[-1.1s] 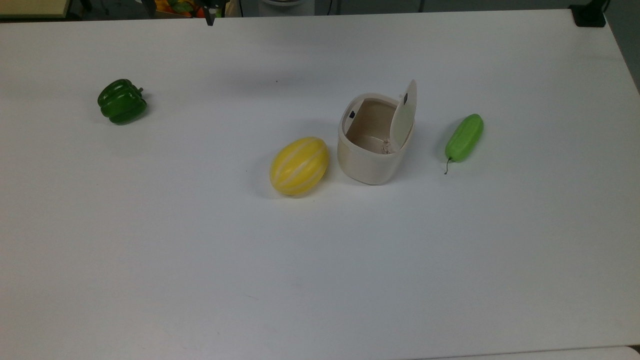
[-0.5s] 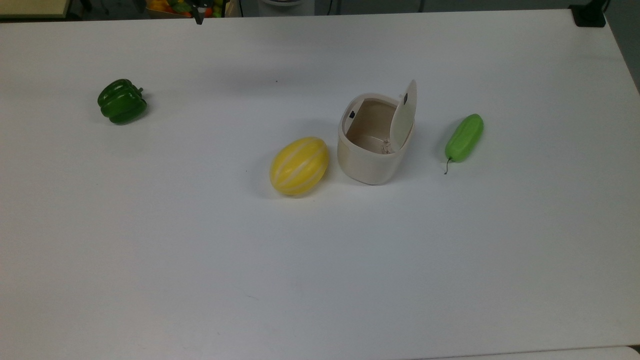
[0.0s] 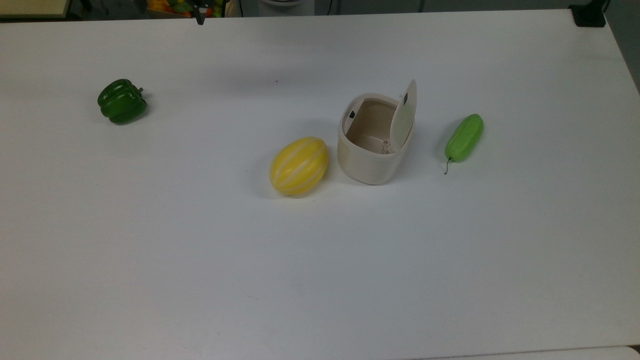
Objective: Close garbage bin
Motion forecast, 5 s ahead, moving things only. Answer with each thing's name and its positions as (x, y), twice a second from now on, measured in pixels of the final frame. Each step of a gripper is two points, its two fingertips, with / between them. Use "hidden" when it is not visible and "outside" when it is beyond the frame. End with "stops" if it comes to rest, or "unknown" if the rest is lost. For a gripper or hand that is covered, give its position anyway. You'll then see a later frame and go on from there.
gripper: (148, 11)/(200, 22) (165, 25)/(219, 33) (210, 45)/(249, 45) (286, 49)/(287, 49) (359, 79)/(359, 79) (409, 94)/(409, 94) (407, 110)/(407, 110) (386, 103)/(386, 103) (357, 103)/(357, 103) (351, 111)/(351, 110) (352, 118)/(353, 117)

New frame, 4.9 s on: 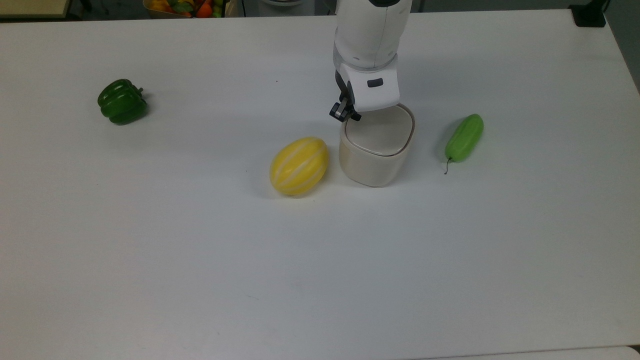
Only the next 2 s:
gripper: (352, 117)/(352, 117) (349, 106)/(351, 104) (282, 62)/(284, 62) (197, 19)/(214, 22) (167, 10)/(220, 19)

